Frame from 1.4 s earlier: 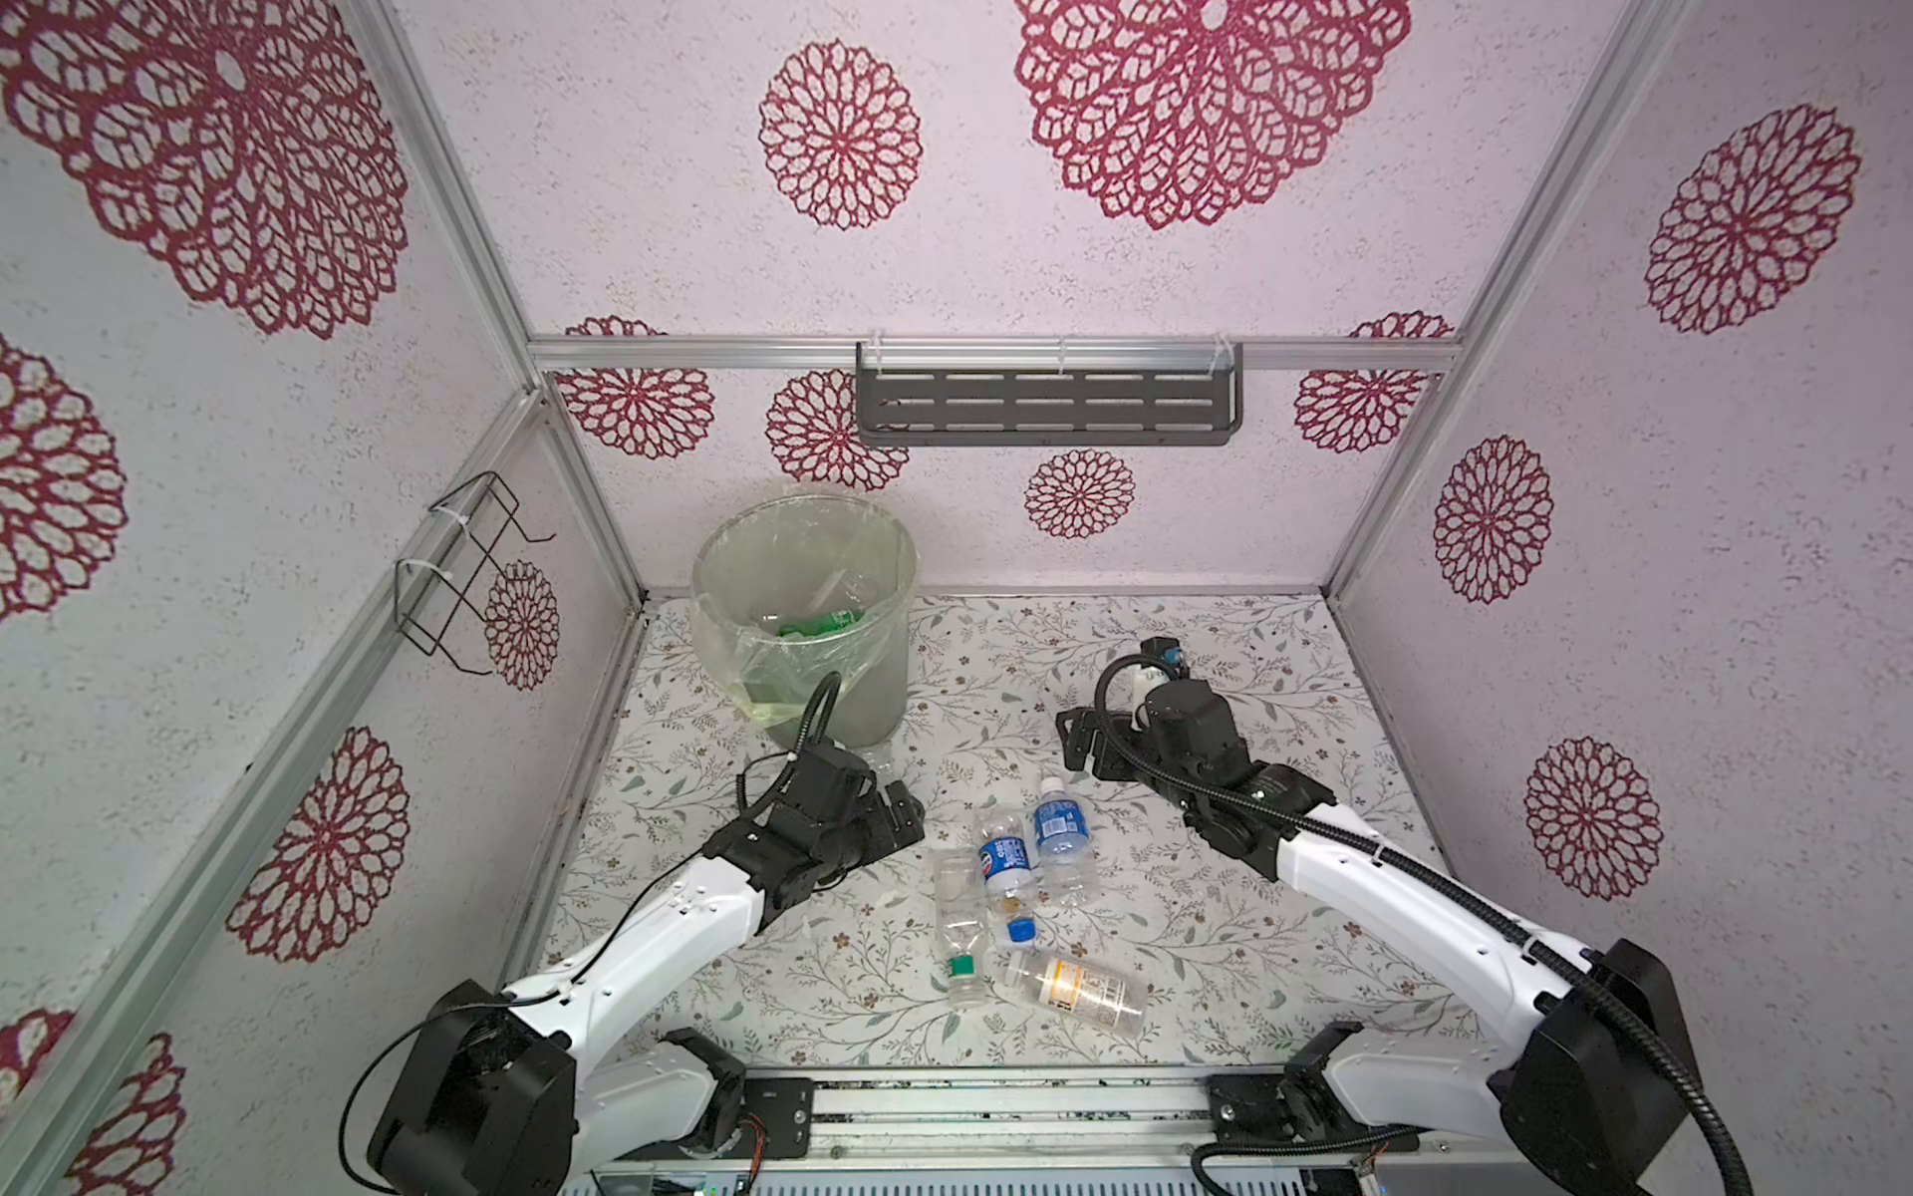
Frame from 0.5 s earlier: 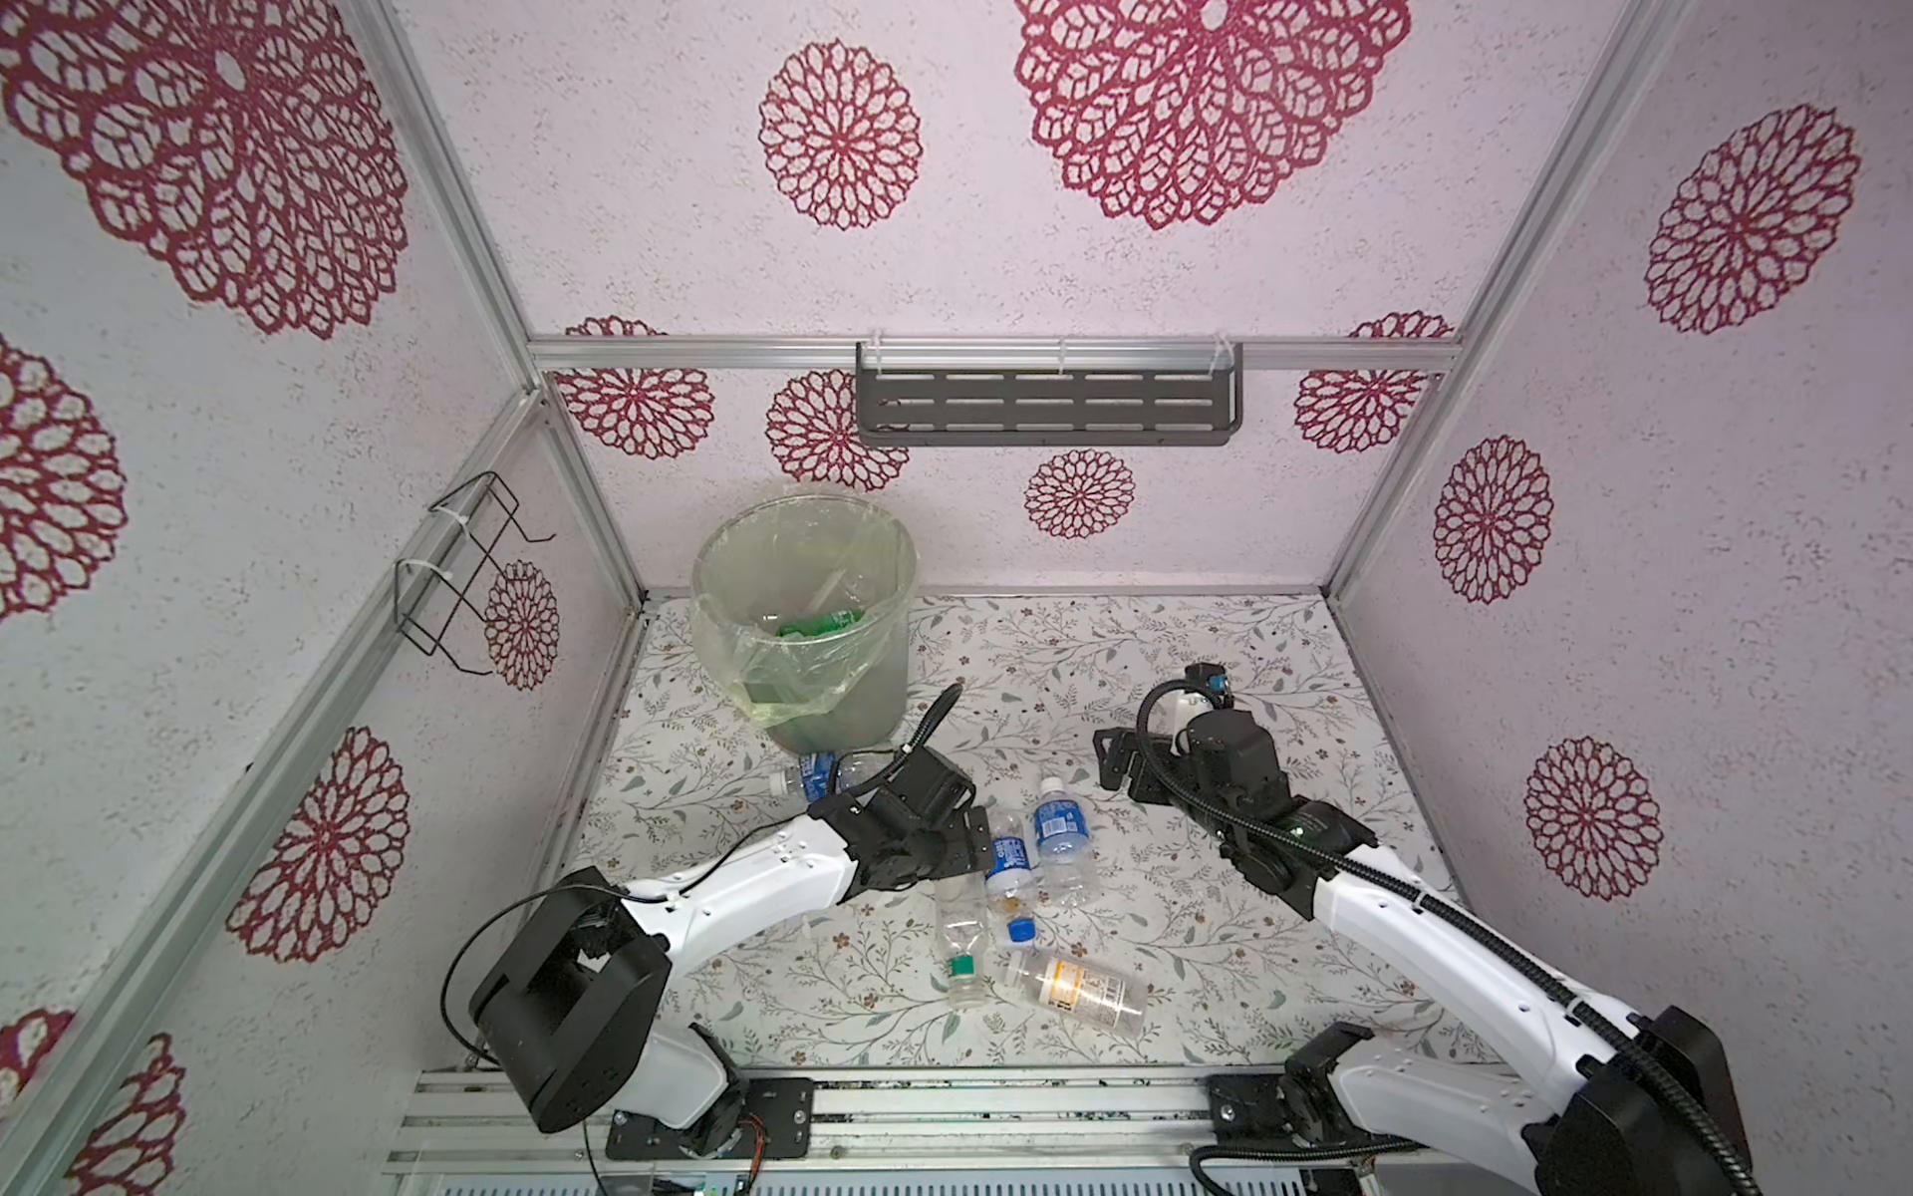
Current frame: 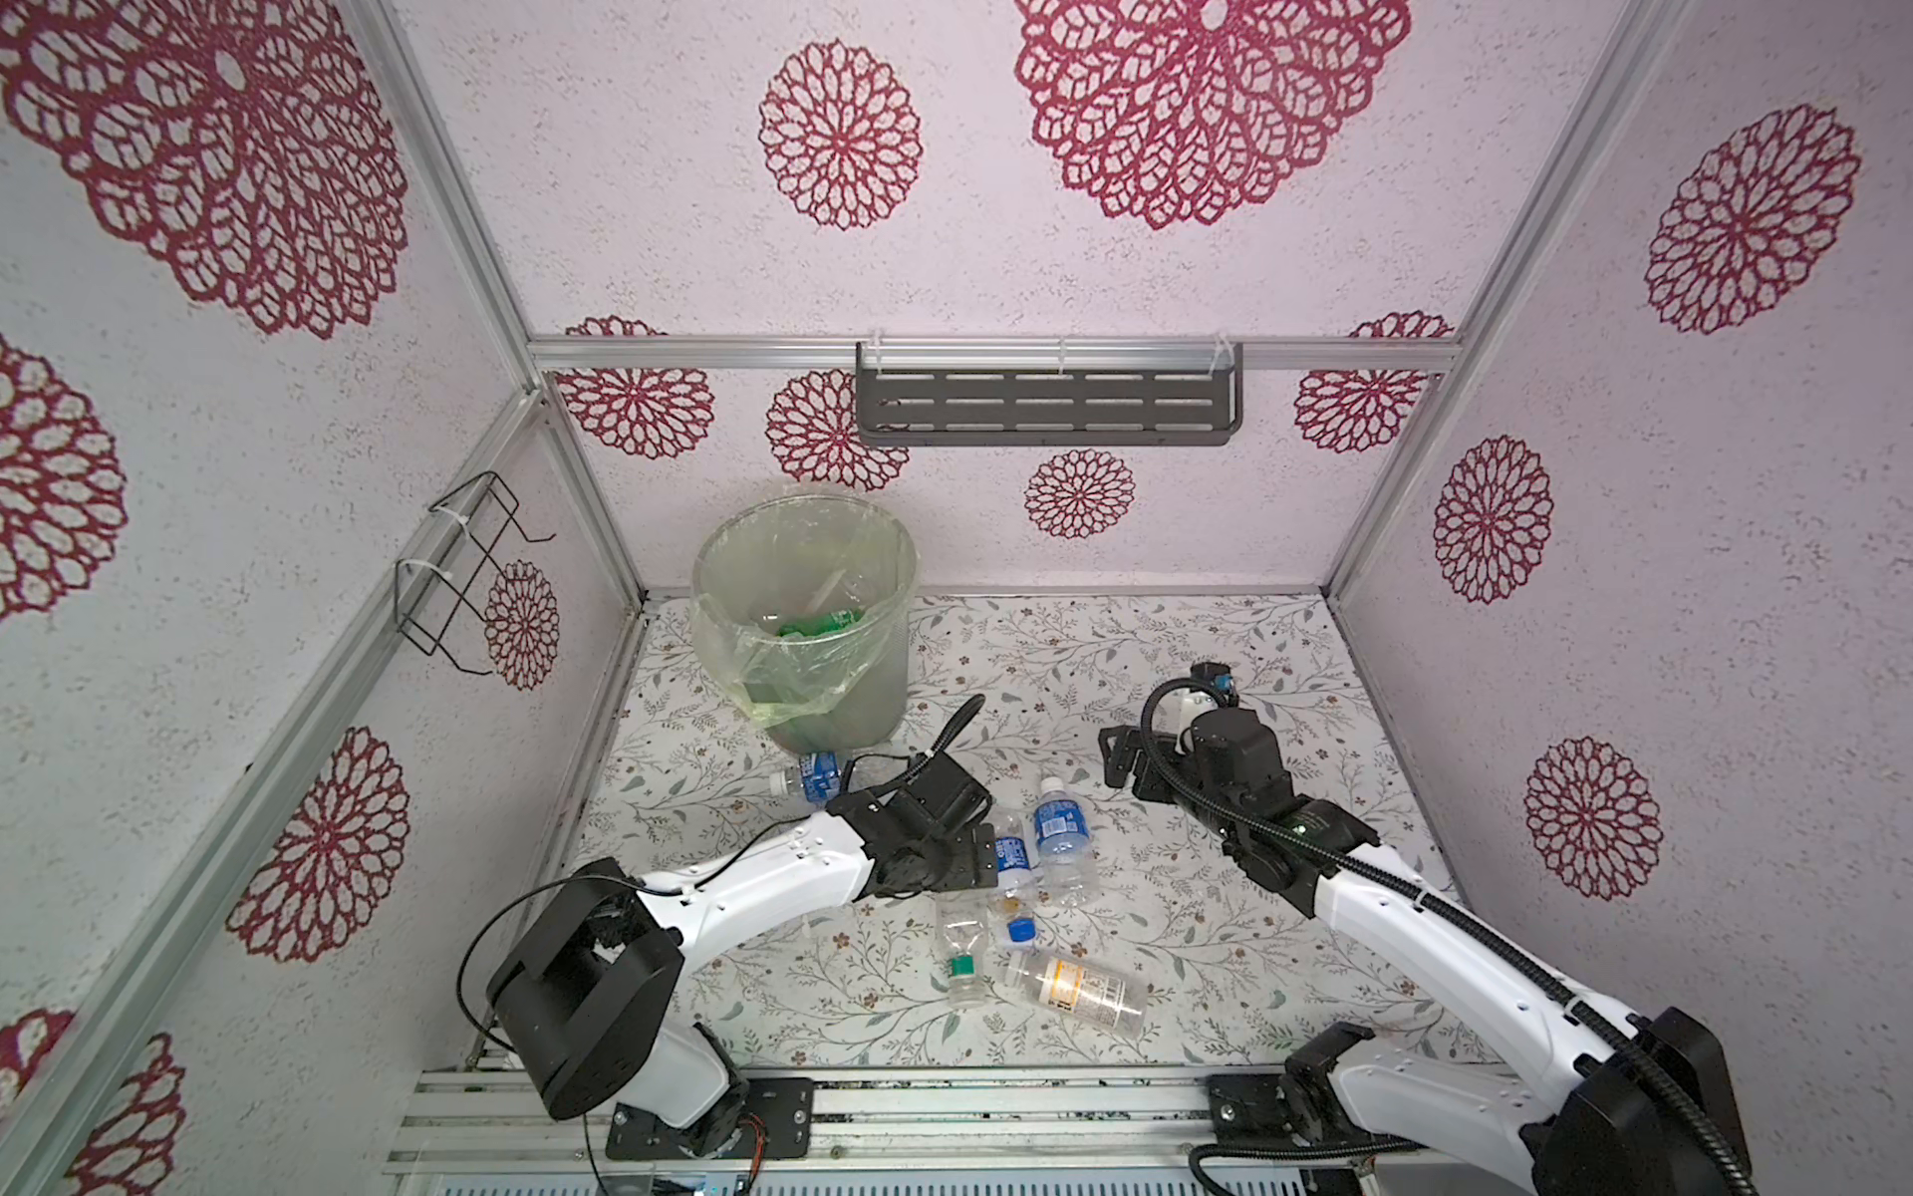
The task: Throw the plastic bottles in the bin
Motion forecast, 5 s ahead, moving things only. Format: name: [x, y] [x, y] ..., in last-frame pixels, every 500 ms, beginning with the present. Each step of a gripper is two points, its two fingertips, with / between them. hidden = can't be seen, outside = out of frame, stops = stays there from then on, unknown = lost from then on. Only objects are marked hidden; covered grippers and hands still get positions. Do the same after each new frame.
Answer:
clear bottle with green cap: [956, 912] [958, 912] [959, 912] [959, 912] [954, 907] [939, 881] [928, 848] [898, 804] [873, 747] [832, 725] [815, 709]
blue-label bottle with blue cap: [1010, 876] [1032, 871] [1054, 867] stops
blue-label bottle with white cap: [1061, 834] [1076, 822] [1091, 809] stops
left gripper: [968, 831]/[992, 882] [953, 858]/[995, 891] [939, 884]/[997, 900] [930, 901]/[997, 906] [927, 898]/[986, 901] [912, 869]/[971, 872] [901, 836]/[956, 833] [871, 798]/[920, 787] [849, 746]/[891, 723] [807, 727]/[844, 701] [776, 684]/[813, 667]

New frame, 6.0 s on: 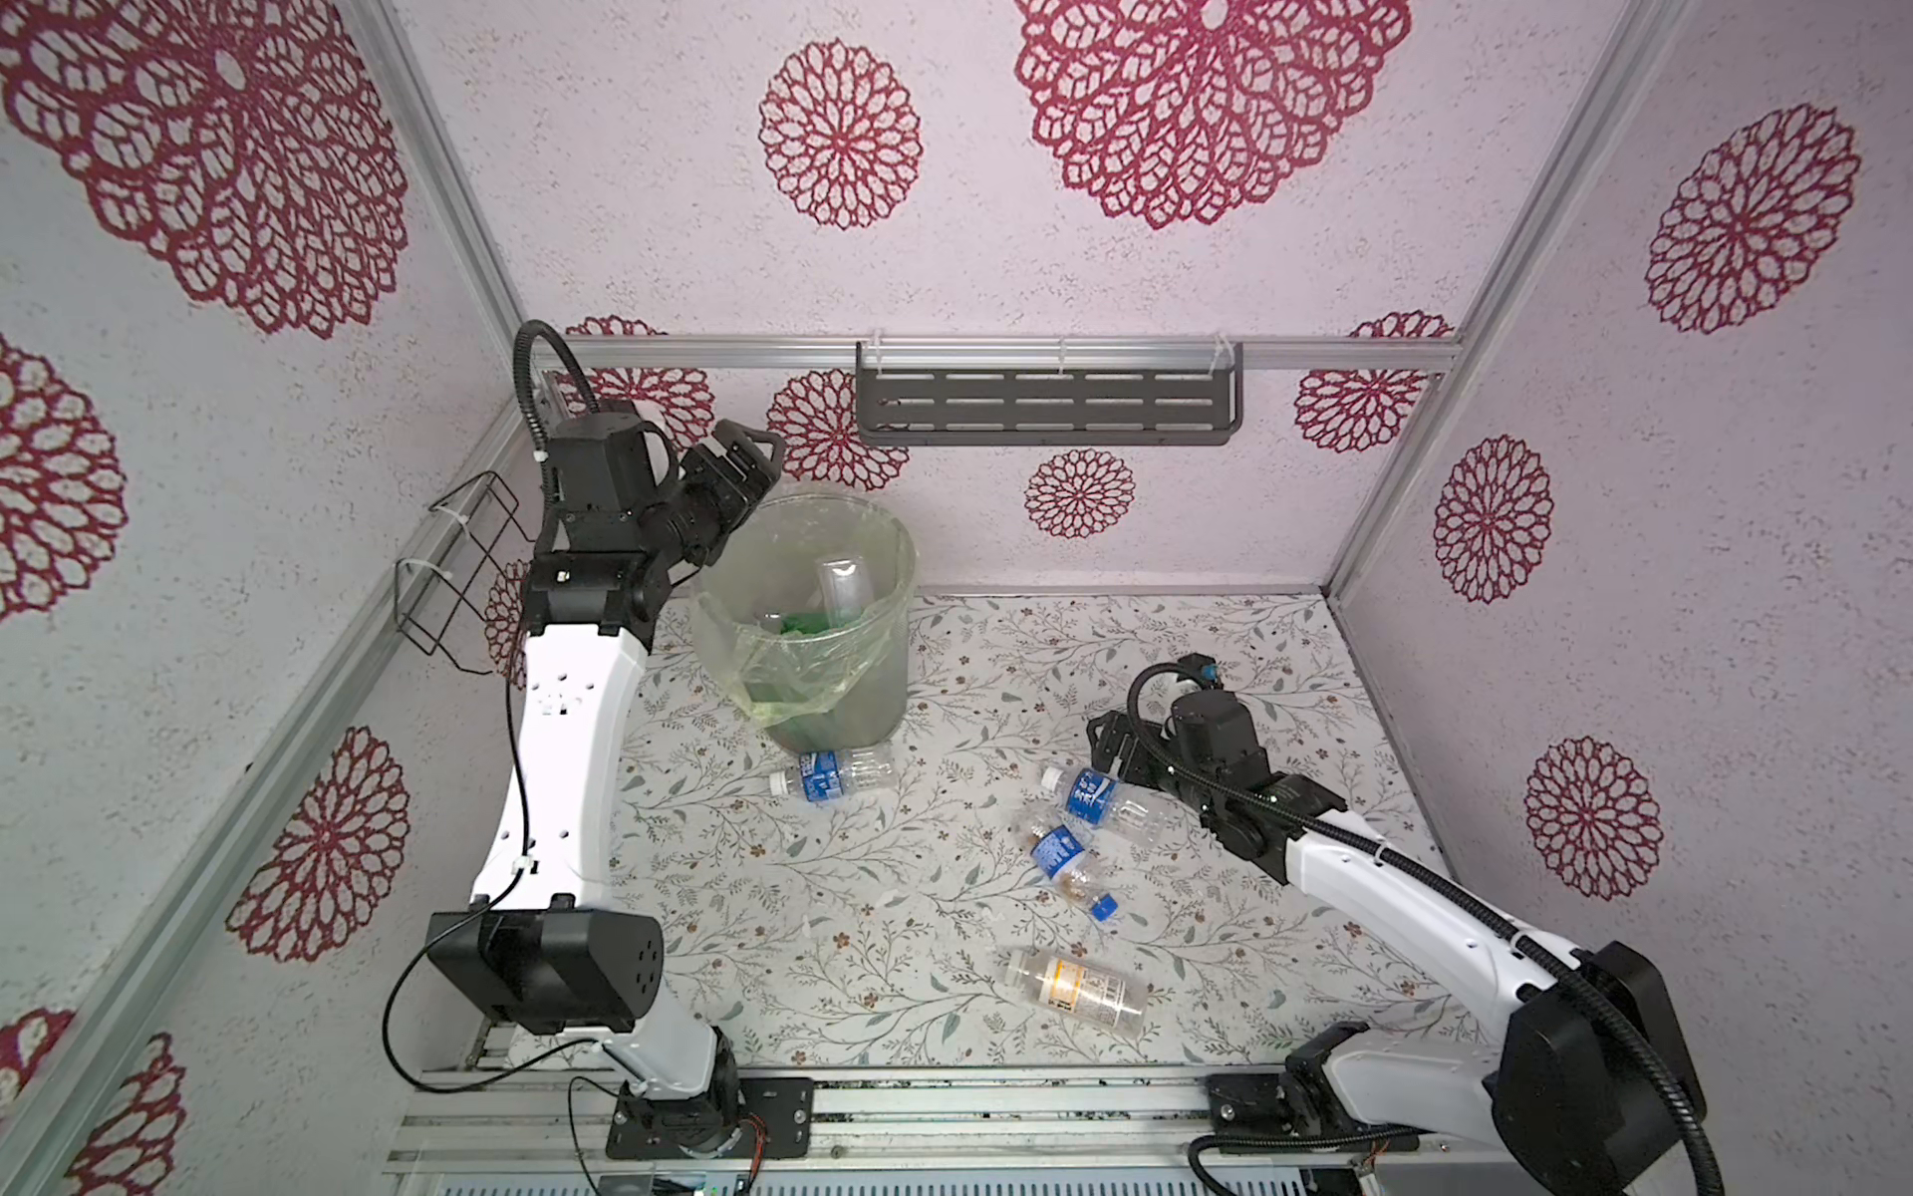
left gripper: [738, 425]/[783, 460] [743, 512]/[788, 545] [749, 568]/[792, 603] [759, 617]/[804, 653] [774, 650]/[819, 685] [789, 662]/[834, 695] stops
right gripper: [1088, 724]/[1097, 768] [1093, 731]/[1099, 776] [1092, 742]/[1098, 787] [1081, 747]/[1084, 795] [1071, 760]/[1075, 808] [1058, 785]/[1063, 832] [1046, 810]/[1052, 858] [1039, 825]/[1050, 873] [1037, 835]/[1049, 881] stops

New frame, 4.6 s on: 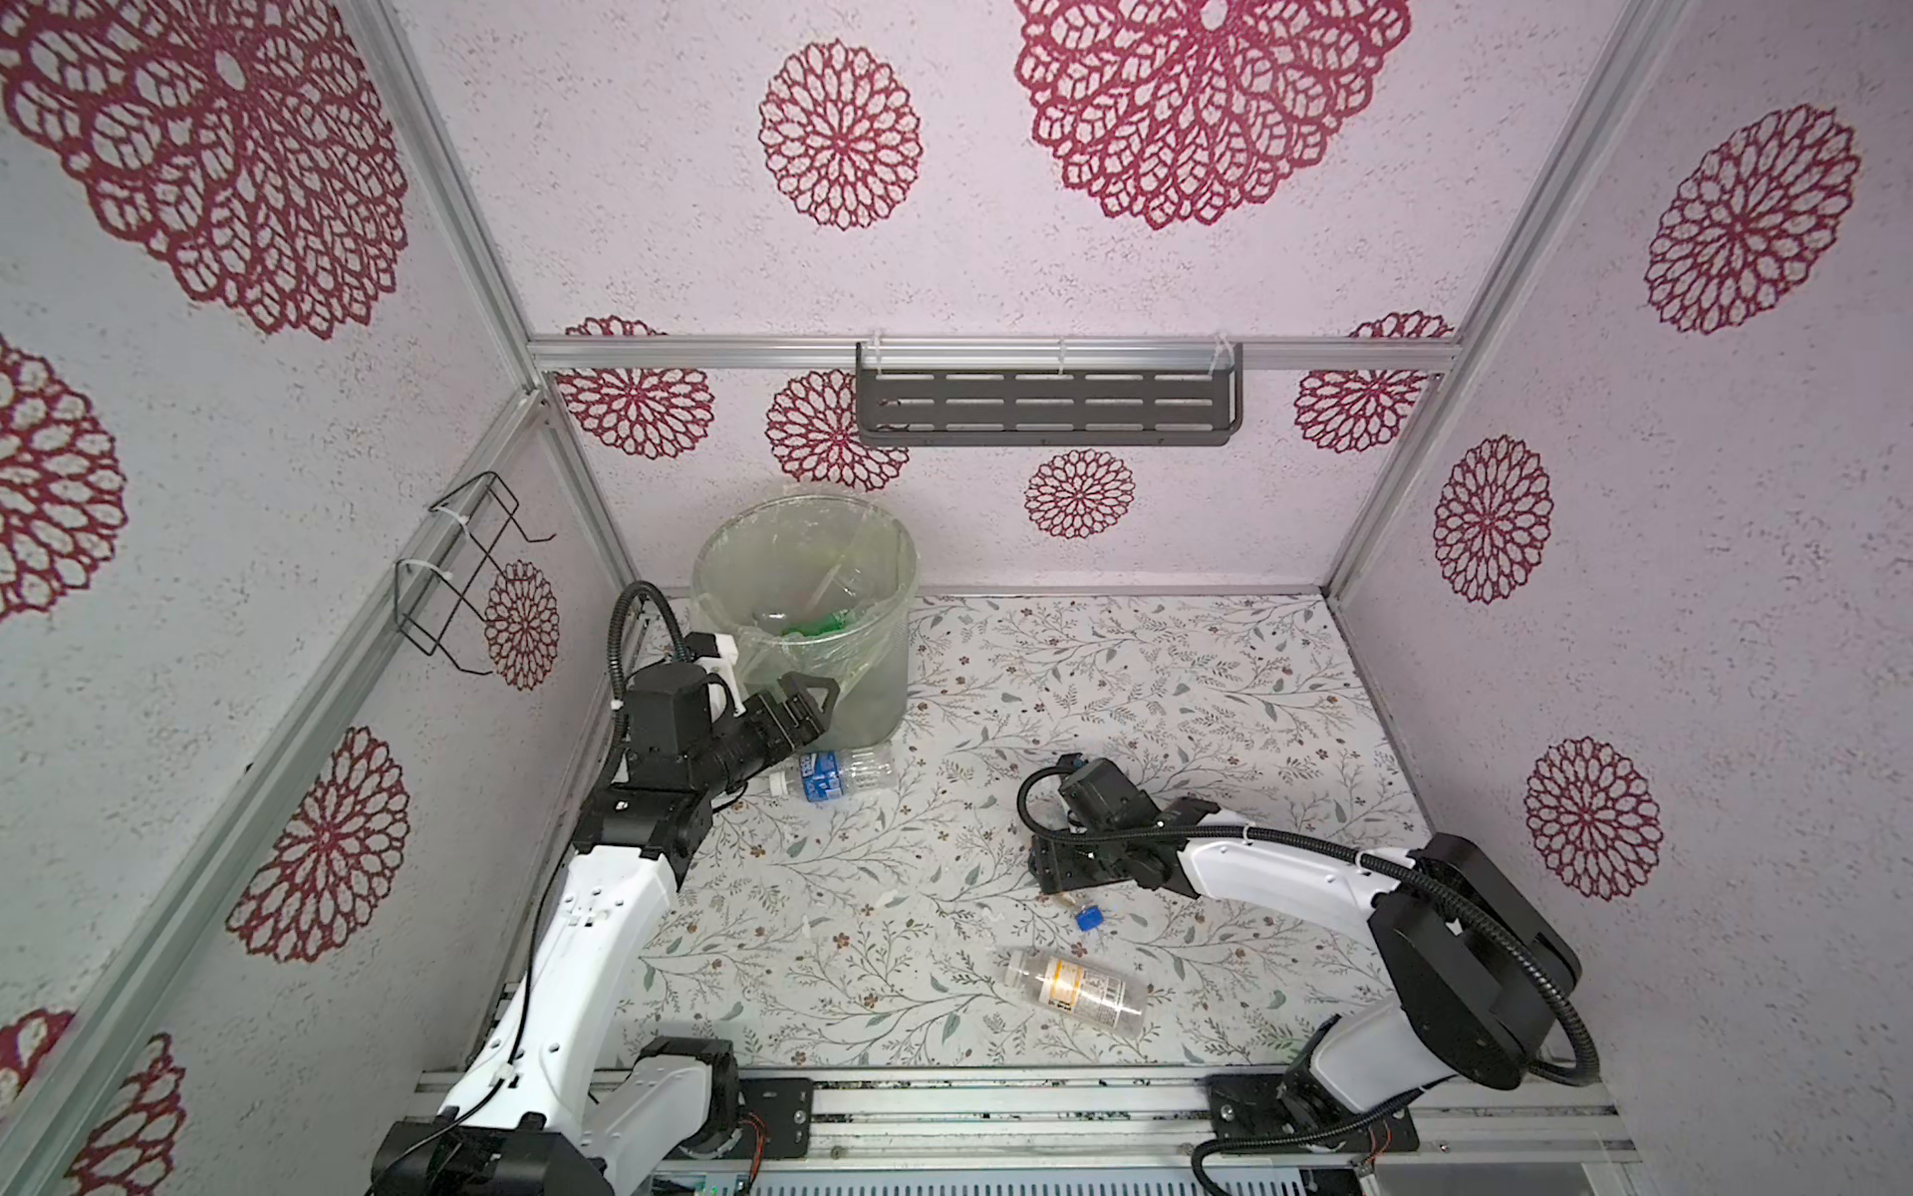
blue-label bottle with blue cap: [1064, 867] [1058, 864] [1033, 817] [1008, 769] [997, 709] [1001, 644] [1015, 634] [1000, 610] [867, 520] [785, 588] [780, 583]
left gripper: [792, 676]/[837, 706] [792, 676]/[837, 709] [787, 679]/[832, 714] [782, 683]/[827, 719] [779, 690]/[824, 727] [777, 696]/[820, 734] [776, 704]/[816, 745] [774, 712]/[812, 755] stops
right gripper: [1034, 846]/[1049, 888] [1034, 846]/[1052, 885] [1013, 801]/[1032, 840] [992, 756]/[1012, 795] [979, 697]/[1004, 737] [983, 632]/[1012, 674] [994, 626]/[1025, 670] [976, 603]/[1010, 649] [868, 494]/[904, 542] [894, 556]/[931, 605] [940, 612]/[978, 663]

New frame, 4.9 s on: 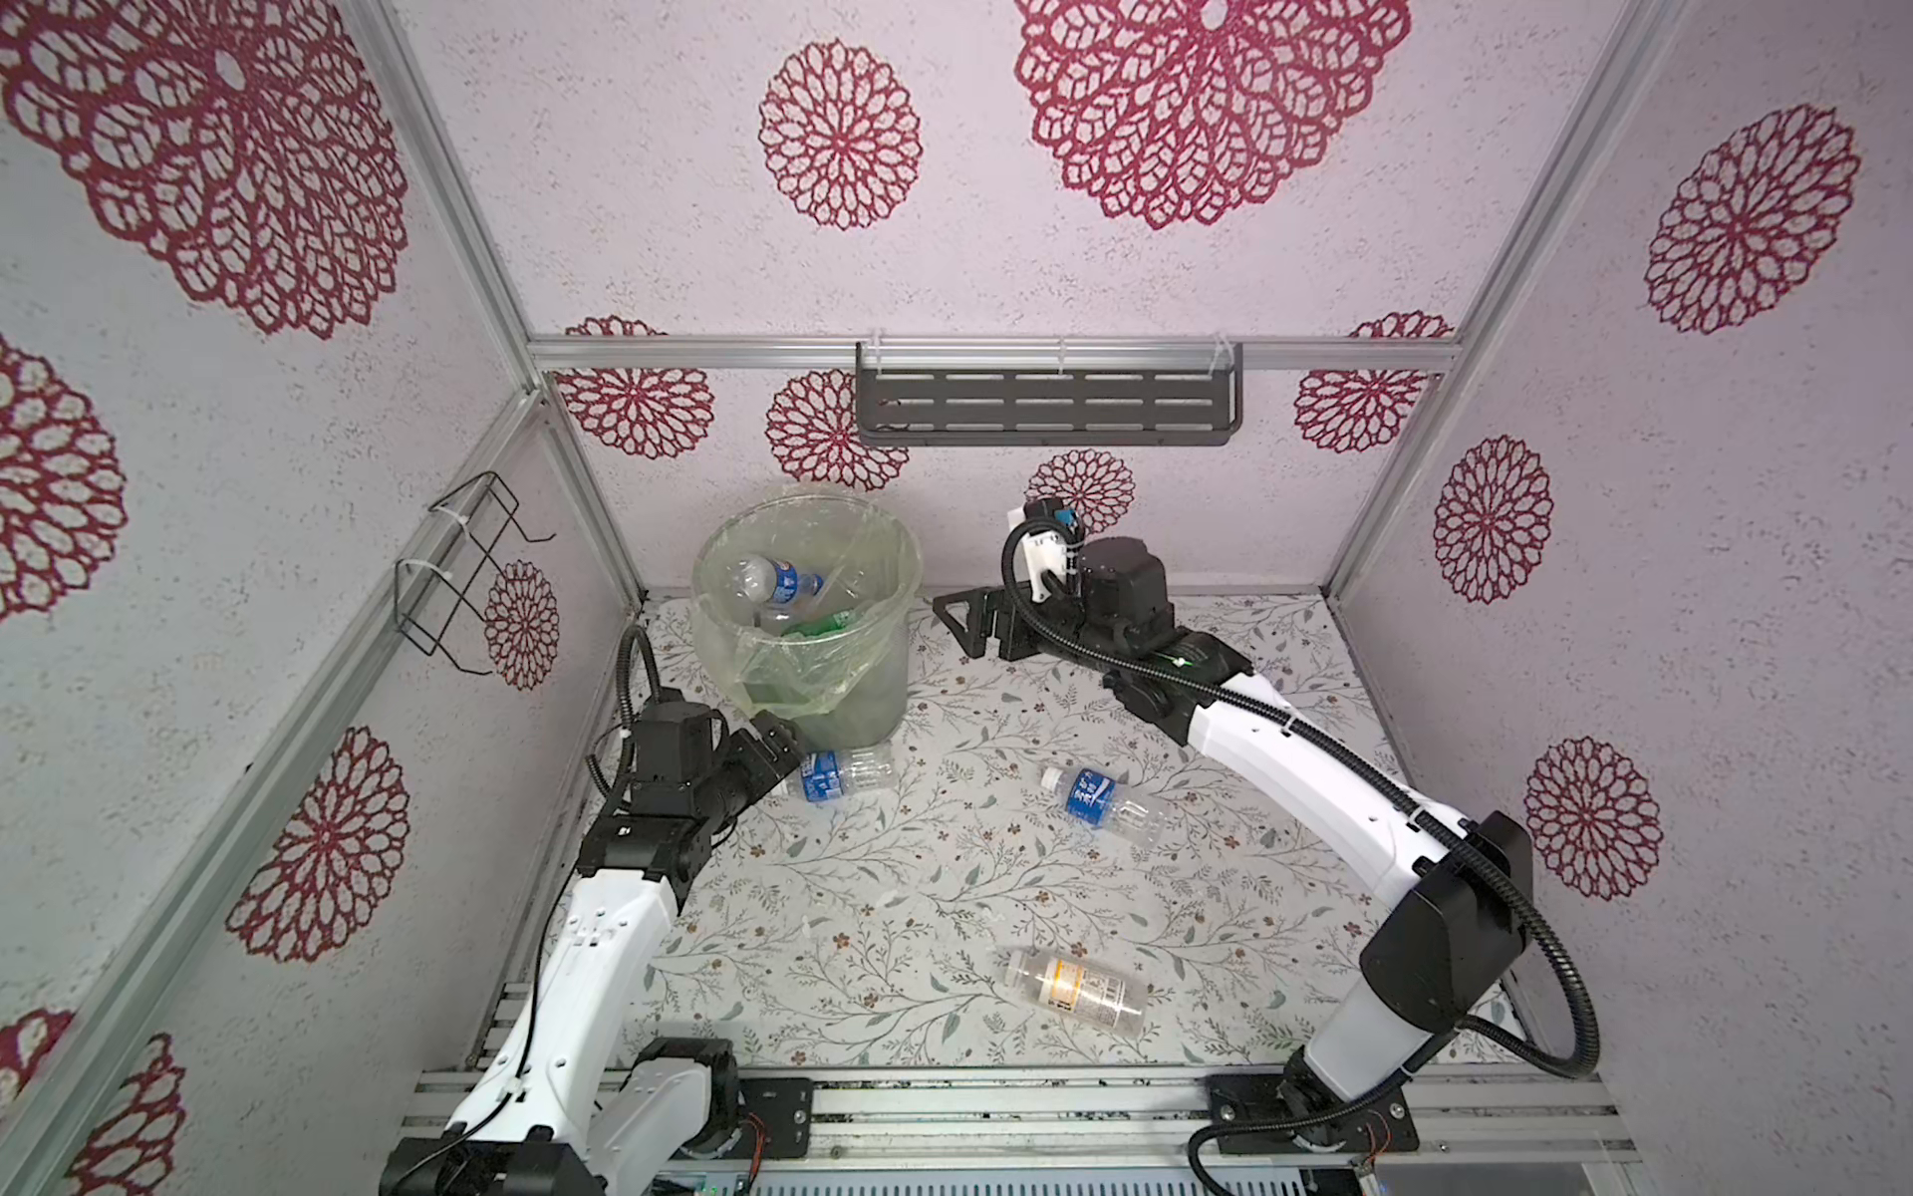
left gripper: [765, 712]/[807, 756] [773, 728]/[810, 771] [780, 745]/[813, 786] [813, 745]/[840, 783] [828, 736]/[852, 777] [839, 733]/[860, 775] [859, 743]/[876, 789] [889, 769]/[900, 819] [870, 772]/[880, 826] [871, 775]/[898, 819] [875, 780]/[902, 817]
right gripper: [933, 604]/[971, 655] [970, 646]/[1004, 697] [1007, 688]/[1037, 739] [1028, 712]/[1055, 762] [1037, 718]/[1061, 768] stops

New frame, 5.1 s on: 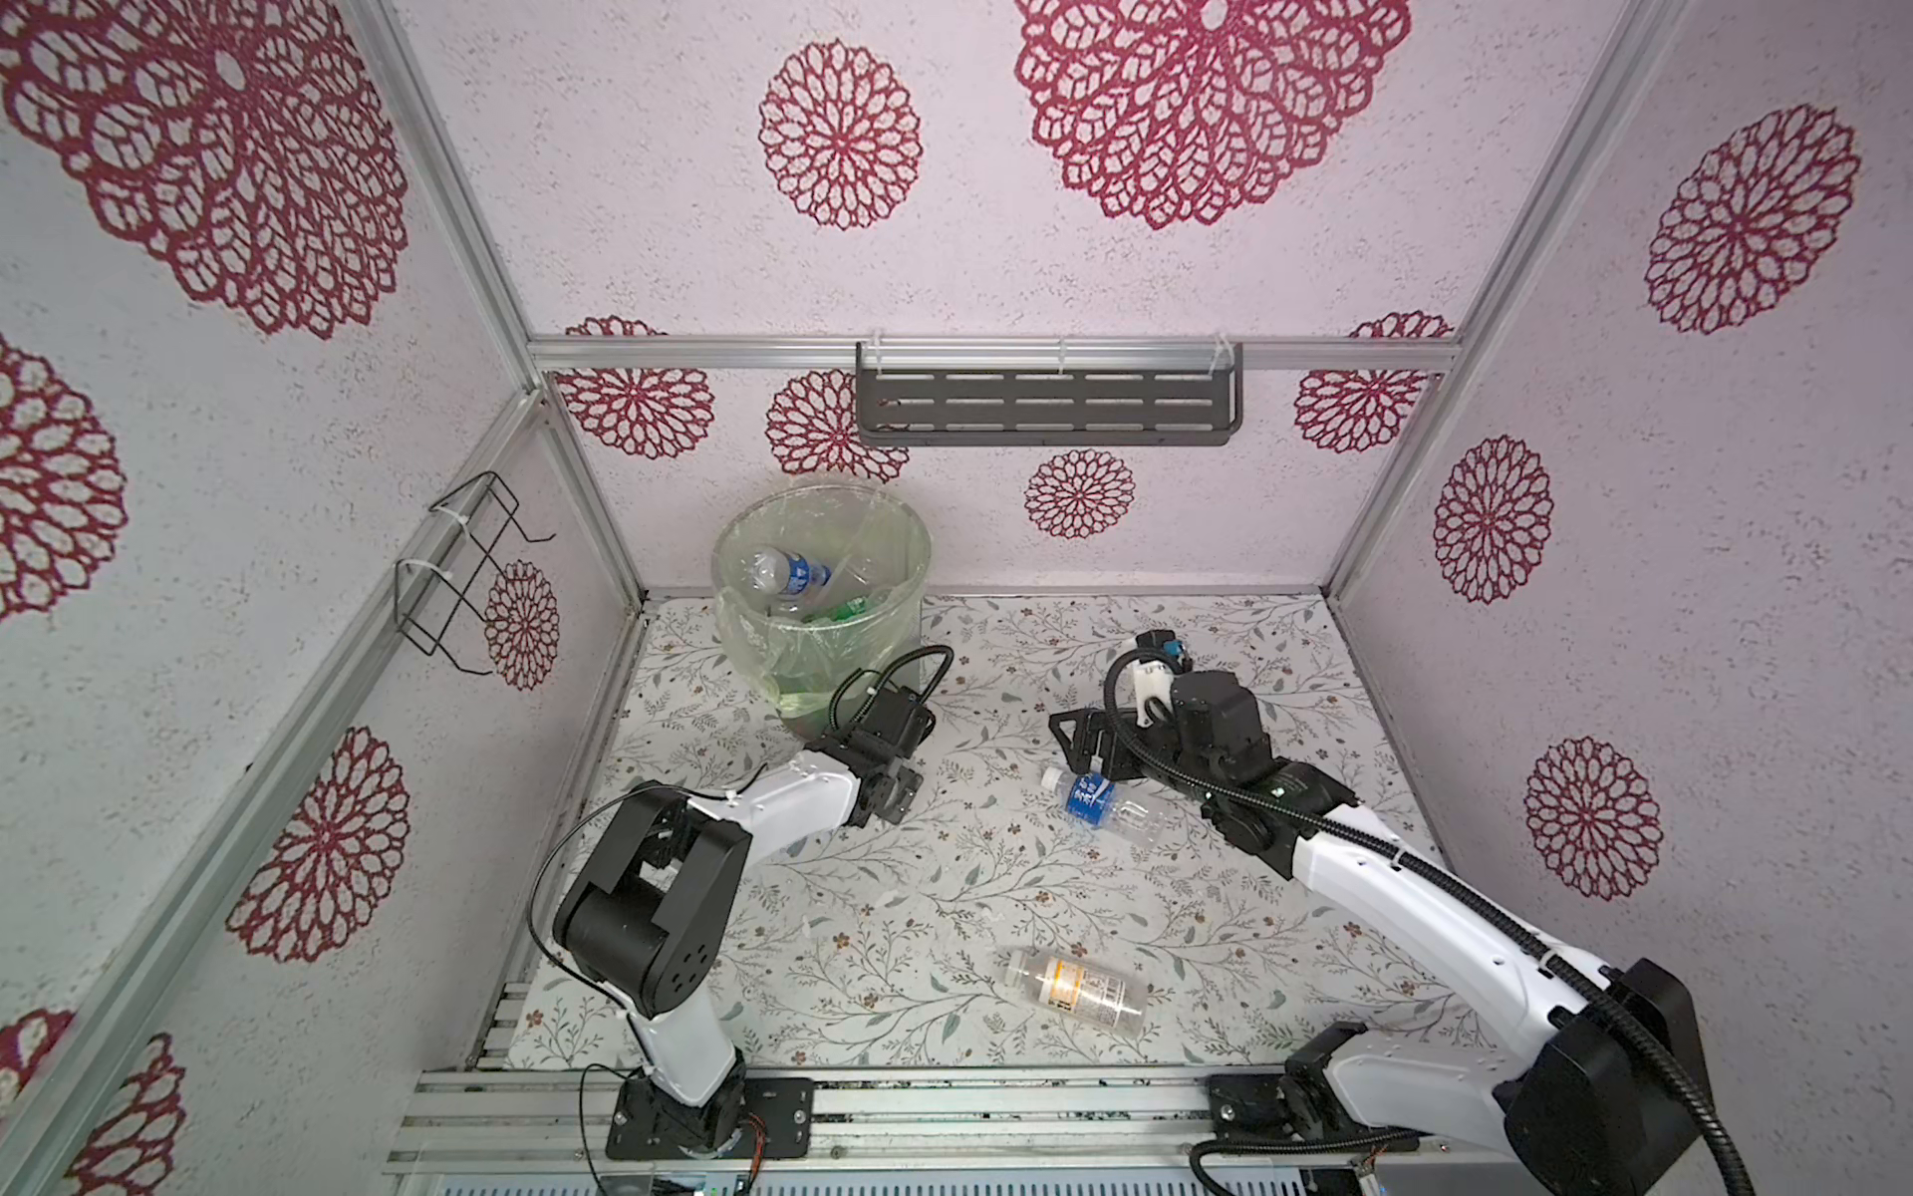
blue-label bottle with white cap: hidden hidden hidden [895, 795] [910, 796] [920, 788] [936, 756] [955, 713] [935, 671] [867, 628] [796, 662]
left gripper: [876, 780]/[903, 816] [879, 774]/[909, 807] [882, 777]/[914, 810] [893, 786]/[934, 820] [900, 795]/[946, 822] [904, 795]/[953, 814] [918, 772]/[968, 785] [936, 731]/[984, 740] [914, 692]/[964, 698] [846, 658]/[900, 655] [783, 703]/[836, 689]

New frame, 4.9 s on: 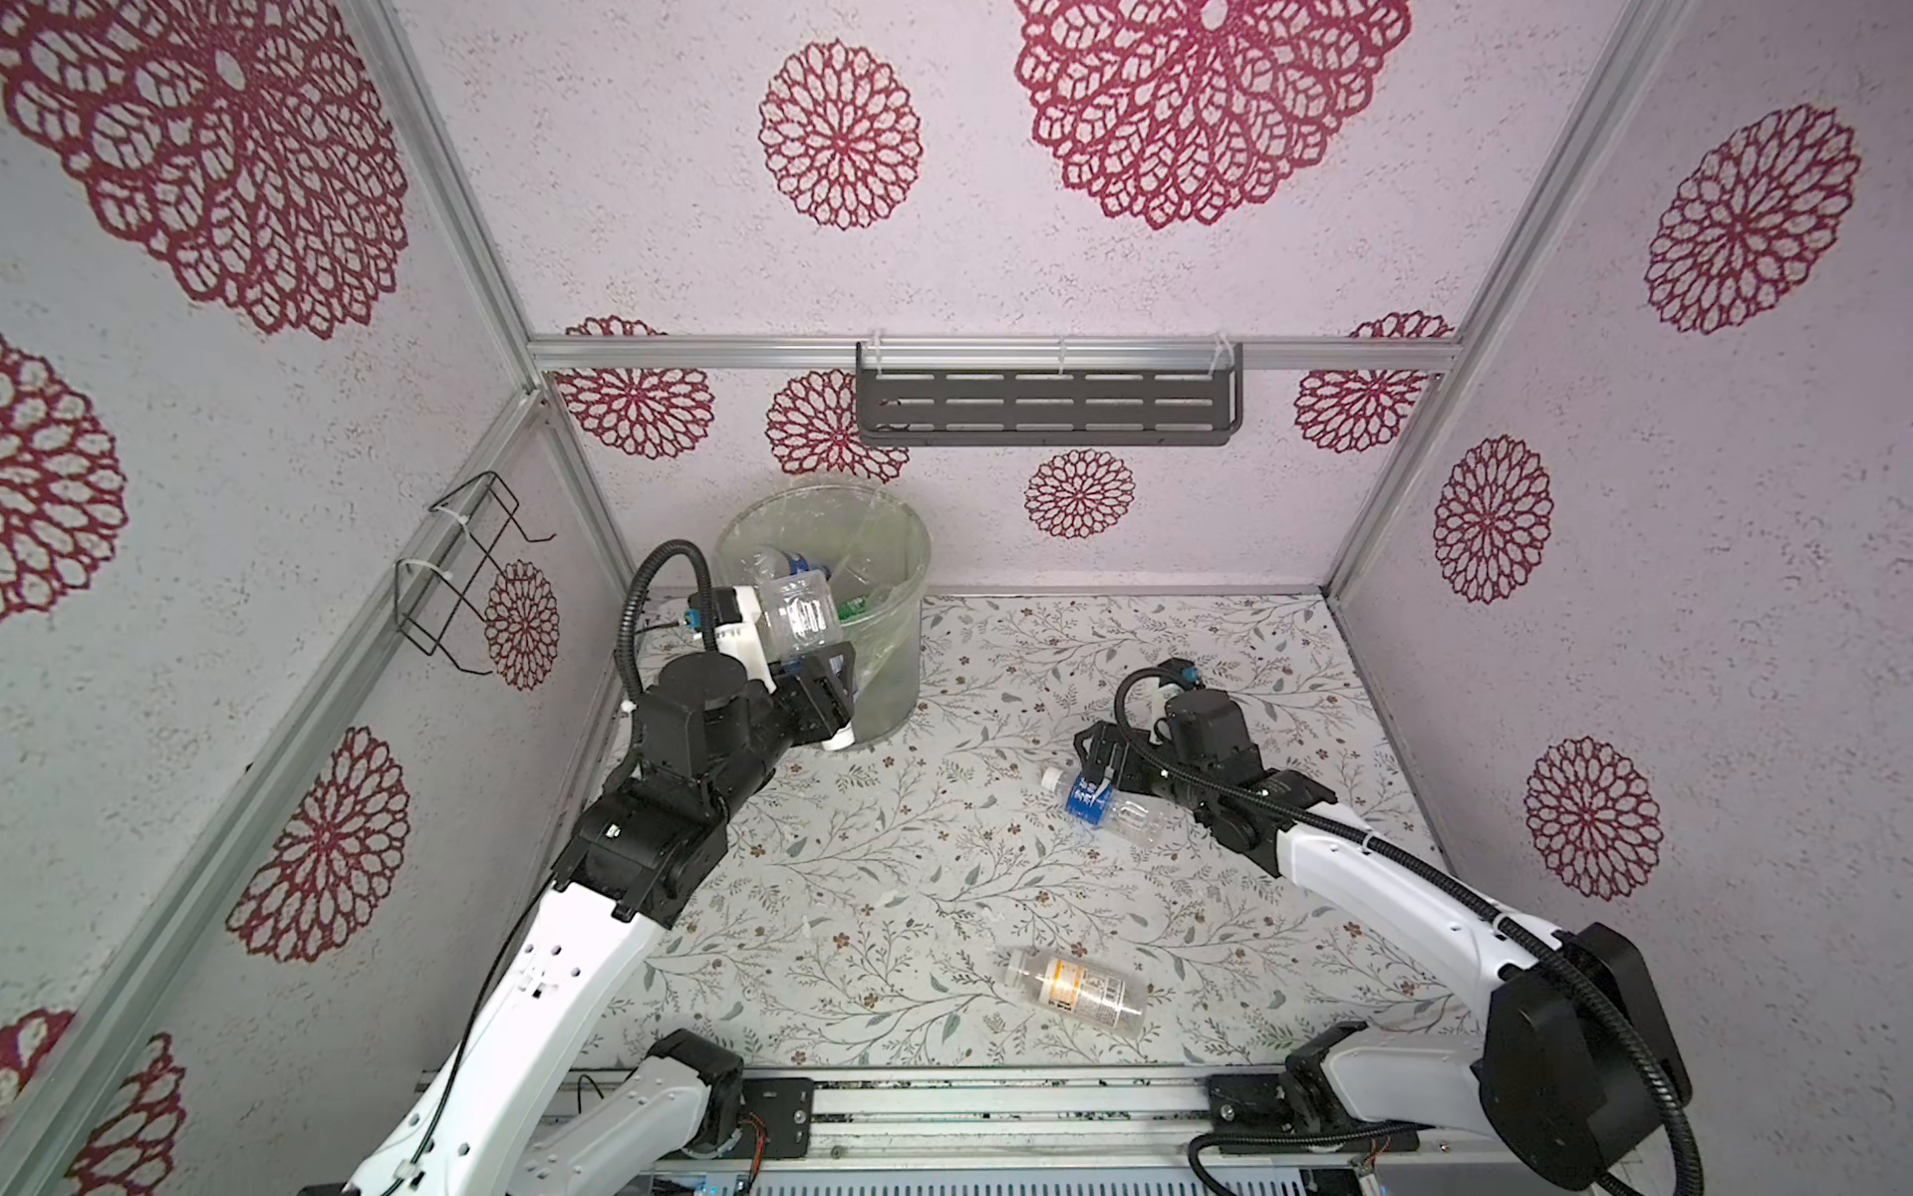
blue-label bottle with white cap: [807, 652] [765, 691] [774, 550] [824, 583] [835, 596] stops
left gripper: [792, 694]/[846, 682] [759, 730]/[810, 709] [750, 469]/[798, 517] [746, 502]/[793, 543] [753, 542]/[801, 581] [772, 574]/[817, 610] [811, 609]/[849, 645] [836, 640]/[872, 678] [847, 665]/[881, 704] stops
right gripper: [1076, 736]/[1091, 780] [1076, 736]/[1091, 780] [1076, 736]/[1091, 780] [1085, 726]/[1096, 771] [1092, 724]/[1099, 766] [1096, 729]/[1102, 774] [1094, 747]/[1098, 792] [1089, 762]/[1092, 810] [1086, 773]/[1091, 823] stops

